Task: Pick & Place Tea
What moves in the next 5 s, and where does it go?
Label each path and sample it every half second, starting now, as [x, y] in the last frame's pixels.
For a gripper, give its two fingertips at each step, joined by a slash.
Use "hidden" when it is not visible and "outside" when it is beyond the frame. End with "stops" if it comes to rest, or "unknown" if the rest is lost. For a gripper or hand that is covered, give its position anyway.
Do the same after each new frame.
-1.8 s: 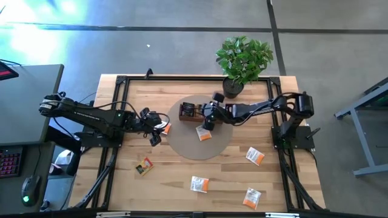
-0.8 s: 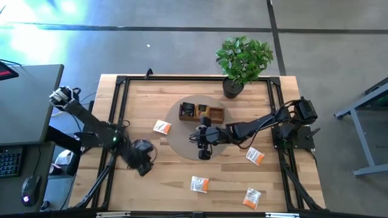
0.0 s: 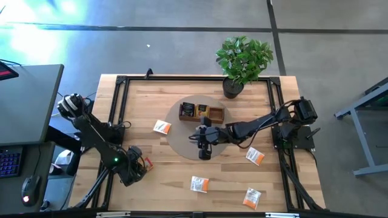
yellow and red tea packet: [144, 167] [144, 167] [147, 165] [166, 149] [184, 125] [192, 111] [196, 111] [201, 110] stops
robot's left gripper: [135, 164]/[140, 168] [135, 164]/[138, 166] [143, 163]/[143, 163] [161, 147]/[161, 147] [183, 119]/[183, 119] [194, 111]/[194, 111] [193, 104]/[193, 104] [198, 103]/[198, 103] [197, 102]/[197, 102] [196, 111]/[196, 111] [198, 110]/[198, 110]
robot's right gripper: [190, 142]/[191, 136] [190, 138]/[190, 133] [188, 137]/[189, 132] [188, 137]/[189, 132] [206, 134]/[207, 129] [222, 131]/[224, 127] [223, 139]/[225, 134] [224, 143]/[226, 138] stops

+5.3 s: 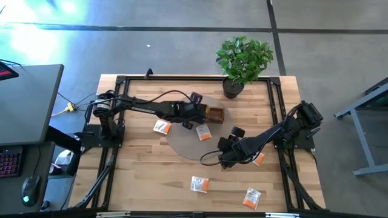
white and orange tea packet: [255, 156] [255, 156] [255, 156] hidden [255, 156] [255, 156] [255, 156] [234, 137] [214, 119] [216, 107] [216, 109]
robot's left gripper: [200, 107]/[199, 109] [197, 98]/[198, 104] [168, 105]/[169, 111] [162, 114]/[165, 119] [164, 121]/[165, 127] stops
robot's right gripper: [224, 145]/[226, 141] [224, 145]/[226, 140] [230, 148]/[231, 143] [237, 154]/[238, 149] [247, 153]/[249, 148] [255, 153]/[259, 147] [251, 155]/[255, 150] [246, 152]/[246, 152] [218, 115]/[218, 115] [220, 104]/[220, 104] [220, 105]/[220, 105]

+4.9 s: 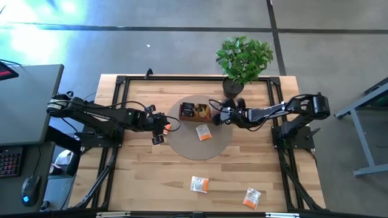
white and orange tea packet: [204, 132] [204, 132] [204, 132] [203, 132] [204, 128] [207, 120] [210, 111] [211, 108] [211, 109] hidden hidden
robot's right gripper: [220, 105]/[220, 105] [214, 108]/[217, 106] [203, 126]/[206, 122] [204, 129]/[207, 126] [205, 131]/[207, 128] [203, 129]/[203, 128] [215, 104]/[215, 104] [215, 105]/[215, 105] [212, 105]/[216, 102] [209, 97]/[212, 94] [213, 103]/[216, 99]

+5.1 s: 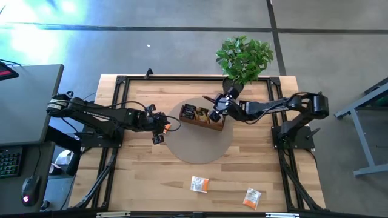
white and orange tea packet: [252, 198] [252, 198] [252, 198] [252, 198] [252, 199] [249, 202] [245, 202] [234, 190] [233, 186] [226, 164] [219, 143]
robot's left gripper: [164, 121]/[165, 126] [164, 121]/[165, 126] [167, 121]/[168, 126] [174, 120]/[176, 125] stops
robot's right gripper: [213, 101]/[216, 97] [209, 120]/[210, 116] [238, 179]/[238, 175] [256, 196]/[258, 192] [251, 196]/[253, 192] [249, 196]/[249, 192] [244, 188]/[244, 188] [232, 175]/[232, 175] [235, 187]/[234, 179] [234, 185]/[233, 178] [229, 171]/[229, 170]

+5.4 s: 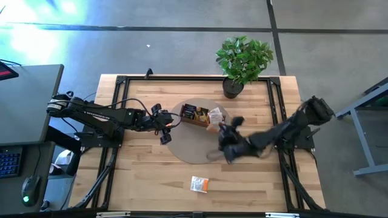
white and orange tea packet: [214, 126] [214, 117] stops
robot's left gripper: [174, 120]/[175, 125] [173, 120]/[175, 126] [173, 120]/[175, 126] [173, 120]/[175, 126] [173, 120]/[175, 126] [173, 120]/[175, 126] [173, 121]/[175, 127] [161, 123]/[162, 128] [149, 119]/[152, 123] [154, 123]/[157, 125] [154, 123]/[158, 125]
robot's right gripper: [220, 124]/[220, 124] [217, 113]/[217, 113] [219, 117]/[219, 116] [215, 115]/[216, 109] [213, 116]/[214, 111] [219, 113]/[220, 109] [215, 108]/[215, 108] [209, 115]/[209, 114] stops

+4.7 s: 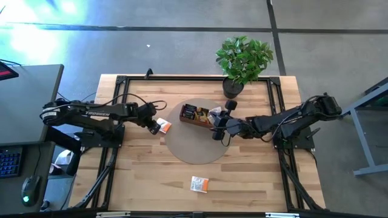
white and orange tea packet: [162, 125] [162, 125] [163, 125] [163, 125] [162, 125] [169, 122] [183, 117] [203, 115] [217, 120] [217, 122] [216, 123]
robot's left gripper: [154, 123]/[157, 126] [154, 123]/[157, 126] [155, 122]/[158, 125] [156, 122]/[159, 125] [157, 123]/[159, 124] [164, 120]/[164, 120] [180, 111]/[180, 111] [201, 105]/[201, 105] [213, 111]/[213, 111] stops
robot's right gripper: [210, 113]/[210, 112] [210, 113]/[210, 112] [210, 113]/[210, 112] [210, 113]/[210, 112] [210, 113]/[210, 112] [210, 113]/[210, 112] [210, 112]/[210, 112] [230, 107]/[230, 107] [245, 103]/[245, 103] stops

